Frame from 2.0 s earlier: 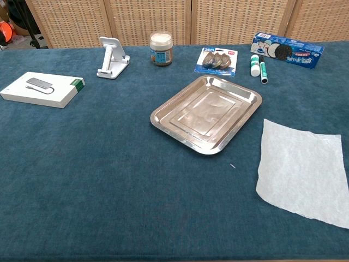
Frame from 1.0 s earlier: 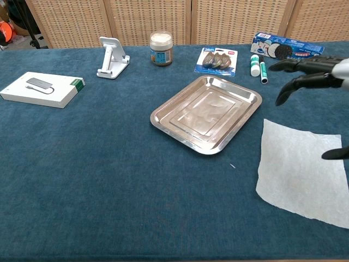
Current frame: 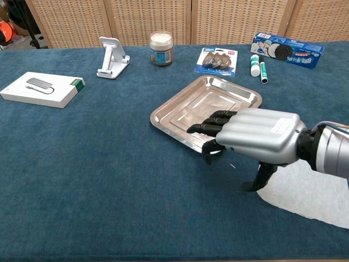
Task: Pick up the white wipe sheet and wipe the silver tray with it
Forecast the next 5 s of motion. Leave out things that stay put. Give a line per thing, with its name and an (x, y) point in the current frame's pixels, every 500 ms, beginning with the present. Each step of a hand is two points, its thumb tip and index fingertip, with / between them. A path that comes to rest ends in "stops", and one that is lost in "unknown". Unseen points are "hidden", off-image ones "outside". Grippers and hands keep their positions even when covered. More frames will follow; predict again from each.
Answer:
white wipe sheet: (303, 172) (303, 172) (303, 172) (303, 173) (305, 174) (287, 155) (235, 129) (207, 119) (195, 111) (202, 114) (207, 115)
five-fingered robot hand: (242, 187)/(209, 164) (250, 188)/(217, 166) (265, 179)/(236, 162) (269, 180)/(251, 169) (267, 180)/(265, 174) (261, 134)/(265, 127) (216, 100)/(221, 94) (181, 94)/(184, 90) (168, 89)/(171, 86) (177, 97)/(155, 76) (159, 97)/(135, 69)

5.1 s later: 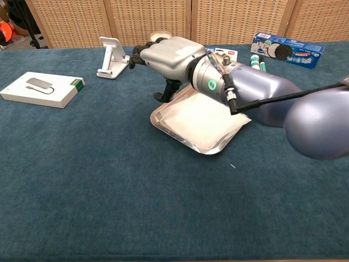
five-fingered robot hand: (154, 96)/(131, 68) (203, 98)/(200, 90) (236, 108)/(235, 105) (242, 115)/(241, 112) (236, 116)/(235, 113) (227, 111)/(226, 108) (217, 104)/(212, 97) (214, 109)/(192, 88) (246, 109)/(221, 104) (244, 113)/(220, 111) (240, 113)/(218, 112)

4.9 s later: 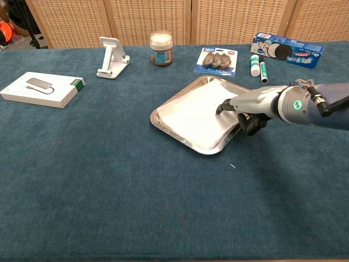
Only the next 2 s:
five-fingered robot hand: (240, 115)/(218, 113) (239, 108)/(218, 107) (232, 106)/(212, 103) (225, 98)/(204, 94) (223, 87)/(200, 83)

